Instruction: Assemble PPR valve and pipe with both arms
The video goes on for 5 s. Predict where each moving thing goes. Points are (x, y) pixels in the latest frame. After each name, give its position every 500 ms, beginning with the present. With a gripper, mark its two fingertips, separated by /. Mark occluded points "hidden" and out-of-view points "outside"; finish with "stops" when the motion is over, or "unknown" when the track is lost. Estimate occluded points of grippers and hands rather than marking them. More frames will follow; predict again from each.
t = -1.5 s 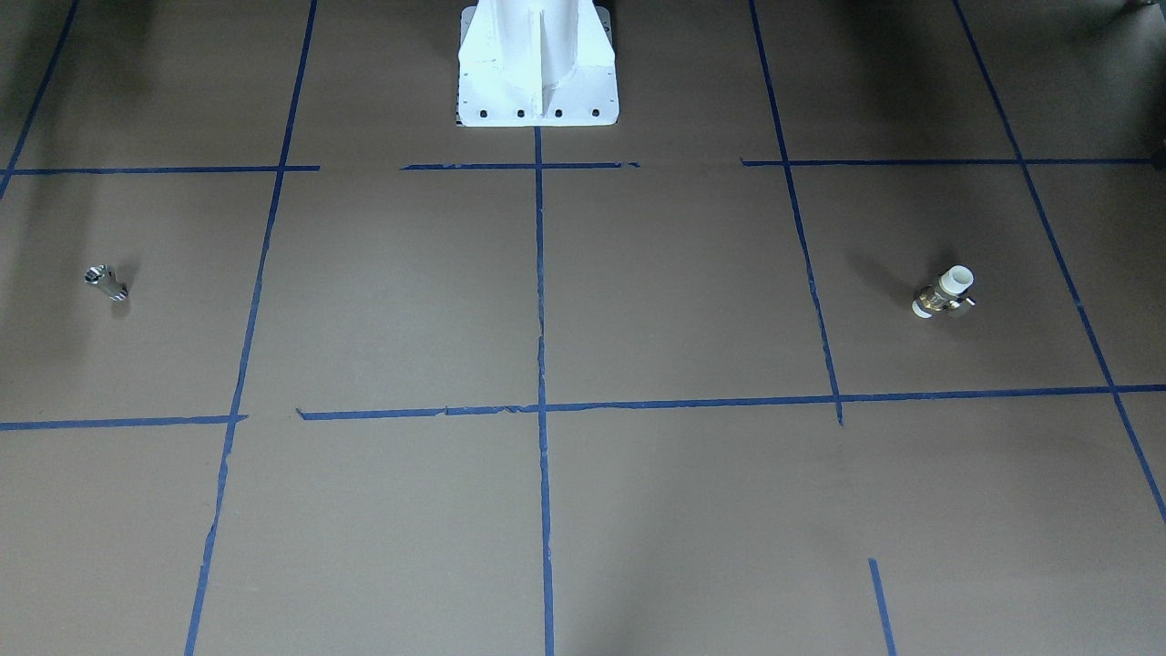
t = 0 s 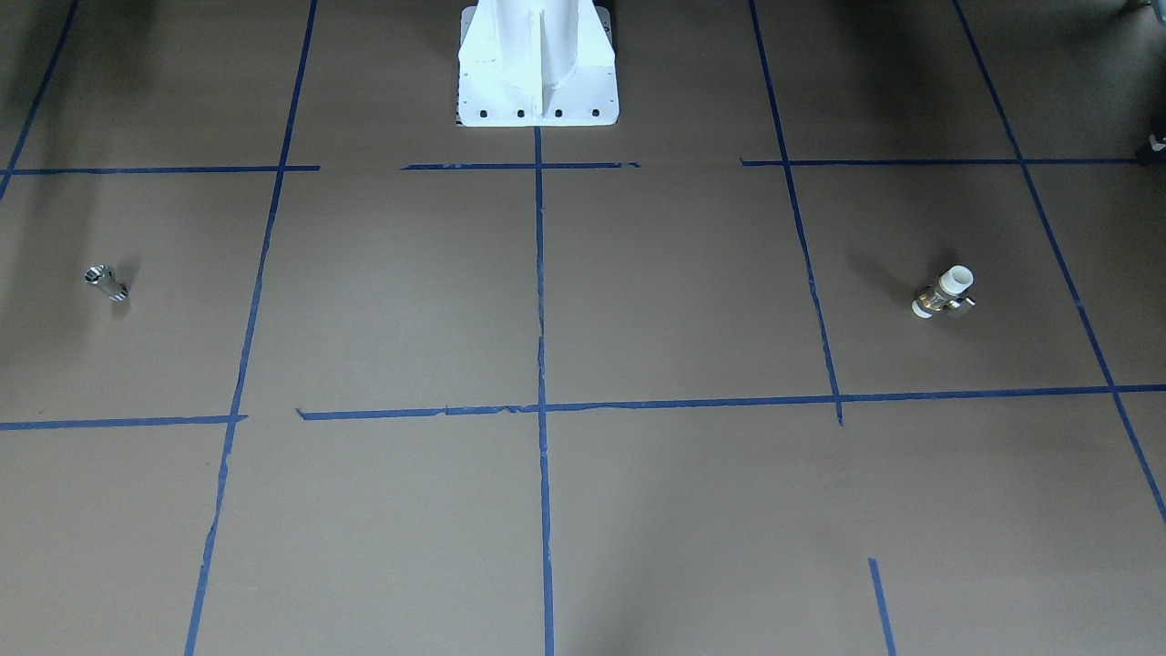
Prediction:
white and brass PPR valve: (942, 293) (942, 293) (942, 293) (941, 294) (939, 294) (936, 295) (915, 294) (856, 292) (762, 283) (651, 270) (539, 257)
robot's left gripper: outside/(1136, 162) (1106, 210)/(1047, 212) (1024, 242)/(965, 251) (1004, 273)/(944, 281) (982, 279)/(926, 284) (965, 281)/(923, 284) (948, 283)/(921, 284) (900, 280)/(872, 281) (727, 254)/(702, 254) (582, 241)/(558, 241) (550, 242)/(526, 243)

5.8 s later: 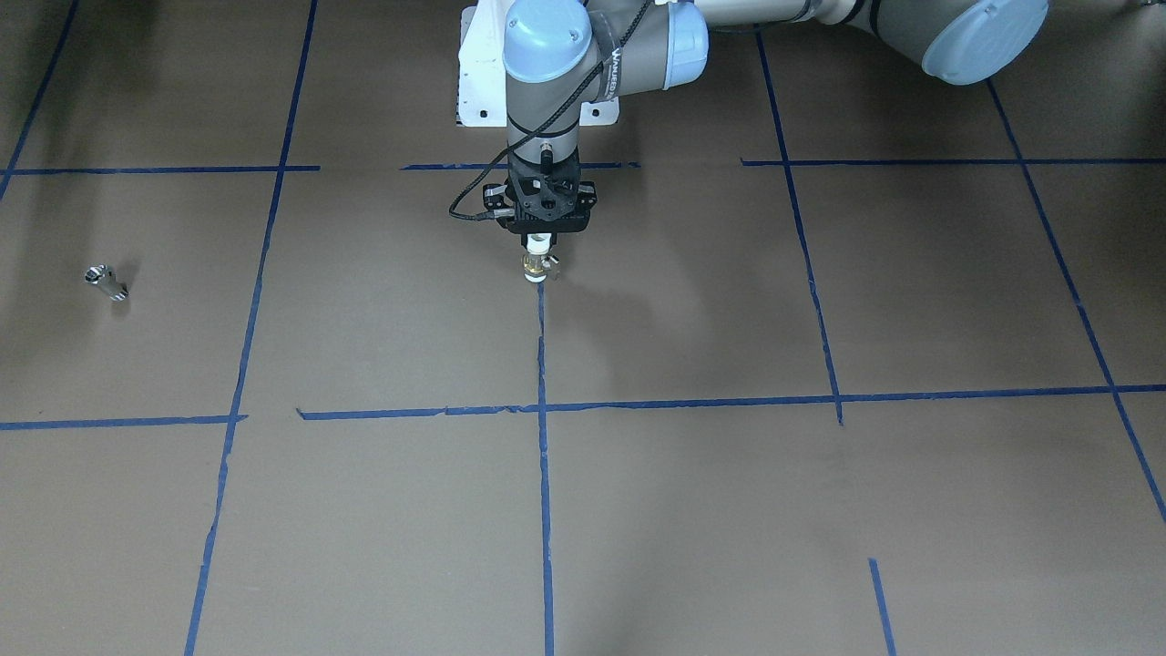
short chrome pipe fitting: (106, 282) (106, 282) (106, 282) (106, 282) (106, 282) (106, 282) (106, 282) (106, 282) (106, 282) (129, 274) (163, 262)
robot's left gripper: (548, 241)/(524, 242) (550, 241)/(525, 242) (566, 237)/(511, 240) (565, 231)/(505, 232) (588, 207)/(523, 205) (620, 192)/(554, 189) (633, 188)/(567, 184) stops
robot's right gripper: outside outside outside outside (16, 216)/outside (124, 240)/(59, 261) (141, 253)/(75, 272) (152, 269)/(87, 287) (145, 273)/(91, 288) (126, 281)/(107, 286) (140, 269)/(120, 274)

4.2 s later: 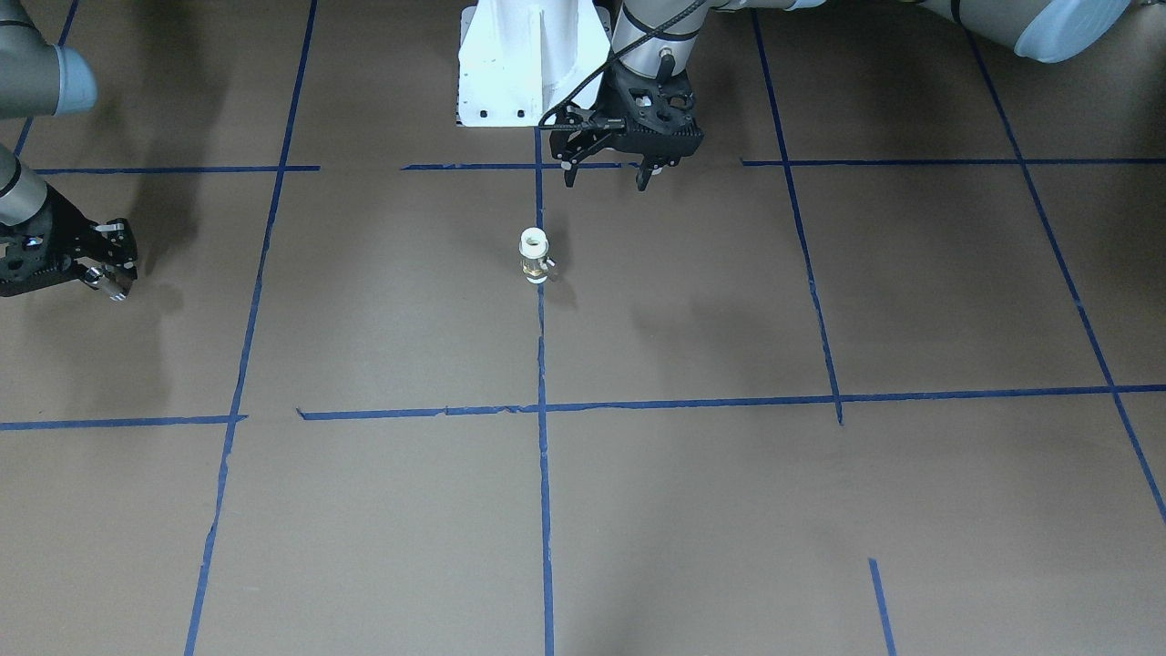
short chrome pipe fitting: (106, 282) (140, 270) (174, 257) (284, 242) (432, 225) (530, 216) (531, 224) stops
robot's left gripper: (635, 189)/(569, 185) (637, 189)/(571, 186) (644, 187)/(578, 183) (691, 183)/(627, 179) (746, 193)/(682, 190) (765, 194)/(701, 192) stops
robot's right gripper: (139, 275)/(98, 286) (125, 281)/(105, 286) (164, 259)/(145, 264) (337, 235)/(319, 237) (503, 202)/(484, 201) (552, 219)/(533, 215) stops

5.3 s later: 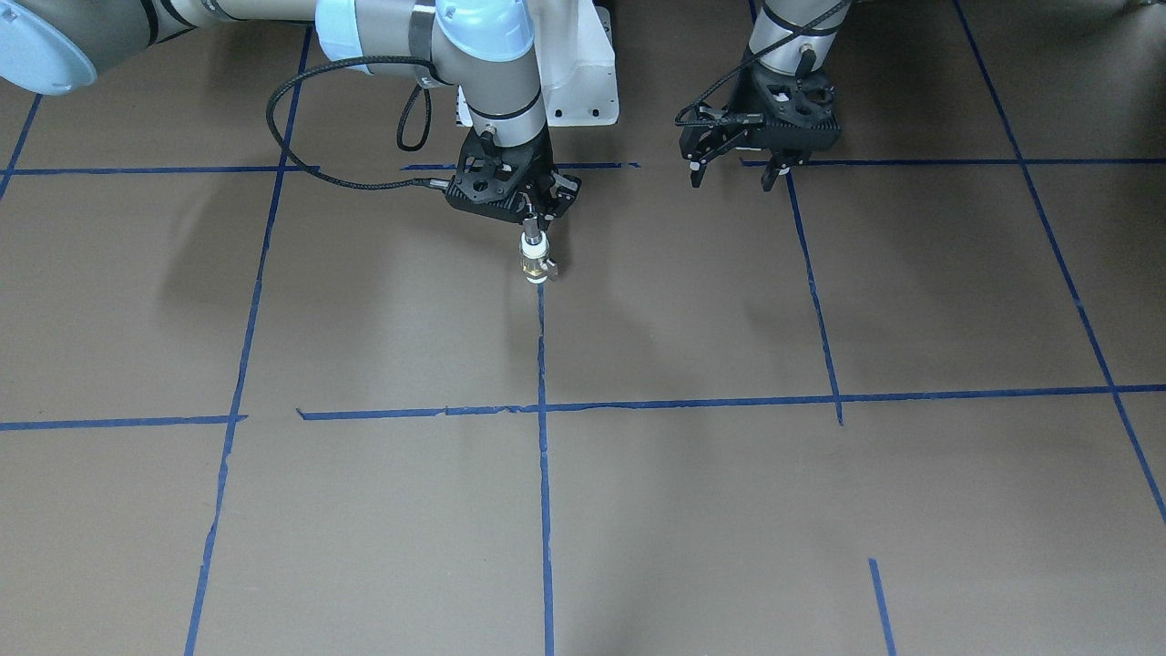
robot's left gripper: (760, 189)/(695, 185) (760, 188)/(695, 184) (761, 184)/(696, 180) (774, 186)/(708, 181) (838, 193)/(769, 182) (955, 200)/(883, 182) (1106, 217)/(1030, 194) outside/(1125, 164) outside/(1159, 155) outside/(1156, 153) outside/(1155, 153)
robot's right gripper: (547, 225)/(529, 221) (552, 225)/(524, 219) (558, 223)/(522, 214) (544, 191)/(481, 182) (427, 174)/(361, 169) (308, 195)/(238, 195) (170, 213)/(98, 220) outside outside outside outside

